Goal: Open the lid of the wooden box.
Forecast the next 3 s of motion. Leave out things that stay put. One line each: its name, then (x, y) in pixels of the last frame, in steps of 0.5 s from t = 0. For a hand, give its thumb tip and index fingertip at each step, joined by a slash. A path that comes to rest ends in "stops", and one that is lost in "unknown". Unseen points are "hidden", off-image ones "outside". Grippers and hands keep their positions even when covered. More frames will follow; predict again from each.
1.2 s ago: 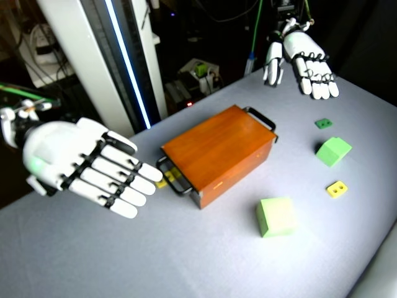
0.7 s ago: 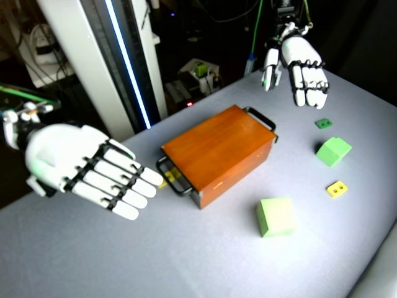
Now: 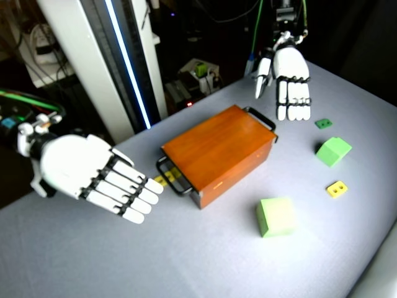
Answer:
wooden box with hinged lid and black handles: (218, 155) (218, 155) (220, 154) (225, 151) (245, 153) (257, 179) (256, 179)
left robot hand: (133, 166)/(161, 189) (138, 168)/(167, 190) (143, 167)/(173, 189) (147, 157)/(179, 179) (149, 157)/(180, 180) (155, 160)/(185, 184) (155, 161)/(183, 179)
right robot hand: (257, 97)/(281, 119) (250, 98)/(272, 120) (244, 97)/(265, 119) (244, 92)/(267, 114) (258, 92)/(285, 105) (269, 99)/(297, 114) (272, 99)/(304, 106)

